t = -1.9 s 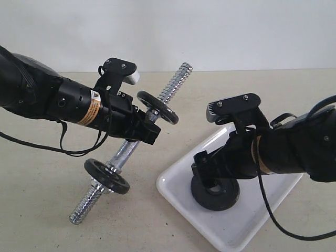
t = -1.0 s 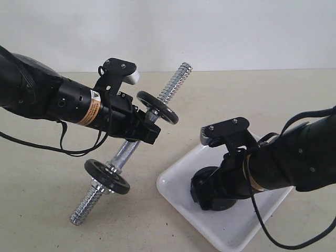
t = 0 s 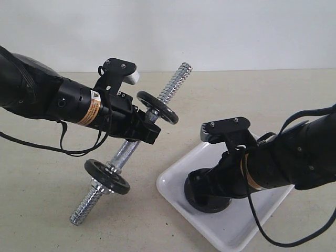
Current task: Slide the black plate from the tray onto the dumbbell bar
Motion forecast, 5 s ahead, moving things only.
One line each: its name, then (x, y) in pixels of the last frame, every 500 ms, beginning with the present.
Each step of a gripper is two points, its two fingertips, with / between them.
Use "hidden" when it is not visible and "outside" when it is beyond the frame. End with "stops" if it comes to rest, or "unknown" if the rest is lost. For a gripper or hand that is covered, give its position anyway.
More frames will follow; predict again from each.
robot's right gripper: (189, 194)/(230, 182) (186, 195)/(227, 183) (185, 196)/(226, 184) (181, 196)/(226, 185) (183, 194)/(230, 184) (189, 194)/(236, 177) (190, 194)/(237, 176) (185, 195)/(232, 175) (181, 201)/(226, 183) (179, 204)/(224, 184) (184, 210)/(229, 190)

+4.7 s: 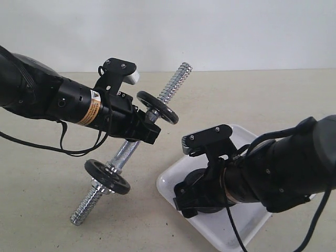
black weight plate: (206, 191) (206, 191) (206, 191) (206, 191) (206, 191) (206, 191) (206, 191) (207, 190) (208, 180) (215, 162) (227, 149)
chrome dumbbell bar with plates: (132, 143) (133, 144) (134, 144) (134, 144) (134, 144) (134, 144) (134, 144) (134, 144) (134, 145) (135, 147) (130, 152)
robot's left gripper: (154, 125)/(162, 130) (156, 126)/(164, 131) (156, 126)/(164, 131) (156, 126)/(164, 131) (156, 126)/(164, 131) (156, 126)/(164, 131) (156, 126)/(164, 131) (156, 127)/(164, 131) (156, 127)/(165, 132) (159, 129)/(167, 134) (154, 136)/(161, 143)
robot's right gripper: (184, 210)/(229, 190) (184, 210)/(229, 190) (184, 210)/(230, 190) (184, 210)/(230, 191) (184, 210)/(230, 191) (184, 210)/(230, 192) (187, 210)/(226, 193) (187, 209)/(227, 192) (188, 182)/(230, 166) (189, 169)/(231, 156) (201, 150)/(241, 146)

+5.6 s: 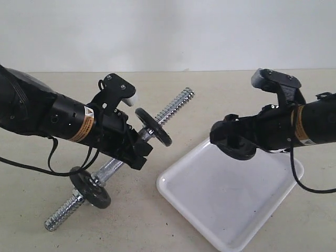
black weight plate: (234, 140) (238, 137) (228, 116) (218, 96) (210, 94) (208, 98) (210, 99) (212, 99) (213, 100) (211, 96) (209, 93)
chrome dumbbell bar with plates: (121, 159) (120, 143) (117, 152) (113, 161) (111, 158) (109, 156) (114, 155) (118, 154) (123, 153) (123, 153) (125, 149)
robot's left gripper: (146, 140)/(153, 148) (142, 126)/(149, 134) (136, 142)/(143, 151) (139, 145)/(145, 154) (135, 142)/(140, 152) (134, 141)/(139, 152) (138, 144)/(142, 155) (147, 143)/(151, 155) (148, 141)/(152, 152) (148, 140)/(152, 151) (149, 136)/(154, 147)
robot's right gripper: (212, 139)/(247, 142) (218, 132)/(249, 142) (207, 106)/(234, 117) (201, 88)/(226, 102) (194, 83)/(215, 101) (193, 85)/(214, 108) (198, 81)/(221, 103) (198, 85)/(221, 107) (197, 87)/(220, 109) (195, 81)/(216, 106) (194, 81)/(215, 105)

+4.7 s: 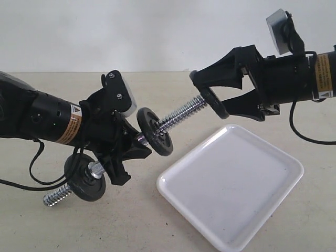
black weight plate: (209, 95) (209, 93) (207, 92) (207, 95) (206, 107) (197, 112) (189, 116) (187, 117) (187, 115) (187, 115) (182, 119)
chrome dumbbell bar with plates: (123, 152) (126, 148) (129, 148) (131, 149) (134, 154) (136, 153) stops
robot's left gripper: (148, 140)/(152, 151) (150, 134)/(154, 145) (154, 133)/(158, 144) (155, 136)/(159, 147) (159, 140)/(162, 152) (163, 138)/(167, 149) stops
robot's right gripper: (194, 81)/(215, 106) (194, 80)/(214, 105) (193, 77)/(213, 102) (193, 85)/(214, 109) (192, 95)/(213, 117) (181, 102)/(205, 121) (171, 110)/(198, 124) (171, 110)/(198, 123) (171, 109)/(198, 122) (171, 110)/(198, 121) (172, 111)/(199, 118)

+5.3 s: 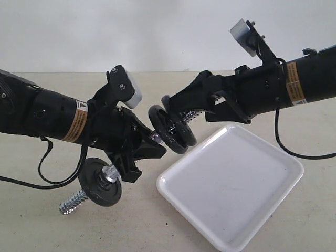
black weight plate: (179, 121) (170, 120) (156, 112) (148, 103) (149, 112) (153, 122) (157, 125) (161, 128) (163, 130) (164, 133) (167, 134)
chrome dumbbell bar with plates: (136, 153) (132, 151) (120, 144) (115, 140) (115, 150) (118, 158) (122, 161) (127, 163) (128, 164) (128, 165) (131, 166)
robot's left gripper: (162, 137)/(167, 148) (157, 133)/(162, 143) (143, 125)/(150, 134) (135, 119)/(143, 126) (136, 123)/(144, 129) (140, 136)/(149, 141) (145, 134)/(153, 138) (152, 143)/(160, 147) (152, 144)/(161, 148) (154, 148)/(162, 151) (154, 147)/(164, 151)
robot's right gripper: (171, 107)/(203, 116) (176, 105)/(210, 113) (178, 105)/(212, 111) (178, 105)/(212, 111) (178, 105)/(212, 111) (178, 105)/(213, 111) (178, 106)/(213, 111) (178, 104)/(212, 109) stops

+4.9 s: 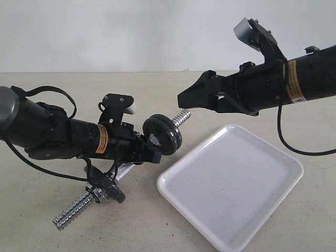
black weight plate: (164, 133) (178, 136) (181, 137) stops
chrome dumbbell bar with plates: (128, 165) (142, 168) (145, 169) stops
robot's left gripper: (154, 148)/(162, 151) (166, 127)/(181, 131) (167, 126)/(182, 130) (160, 88)/(176, 93) (138, 32)/(158, 39) outside outside outside outside stops
robot's right gripper: (178, 103)/(212, 108) (178, 103)/(212, 108) (178, 103)/(212, 108) (178, 103)/(213, 108) (175, 104)/(208, 108) (182, 57)/(220, 58) (193, 8)/(237, 7) outside outside outside outside

